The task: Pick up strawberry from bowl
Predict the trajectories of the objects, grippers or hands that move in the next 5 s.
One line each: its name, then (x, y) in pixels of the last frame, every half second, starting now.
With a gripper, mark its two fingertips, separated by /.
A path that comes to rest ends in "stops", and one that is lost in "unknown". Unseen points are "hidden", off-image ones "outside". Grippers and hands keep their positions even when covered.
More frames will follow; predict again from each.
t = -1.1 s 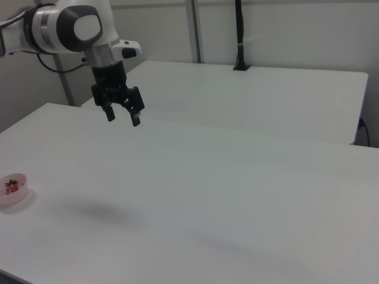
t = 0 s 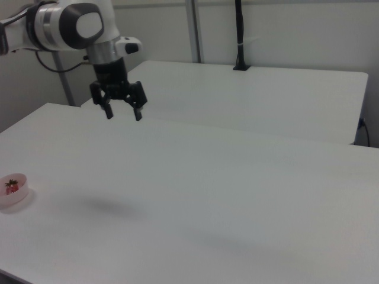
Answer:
red strawberry: (12, 188) (12, 188) (12, 188) (12, 188) (10, 189) (9, 189) (10, 176) (13, 152) (70, 146) (129, 160) (149, 185)
black robot gripper: (110, 118)/(139, 120) (52, 139)/(79, 137) (4, 161)/(30, 156) (0, 184)/(21, 178) (1, 189)/(19, 183) (2, 193)/(17, 188) (4, 181)/(18, 176) (7, 154)/(20, 150) (64, 147)/(76, 145) (123, 161)/(136, 160) (141, 186)/(158, 185)

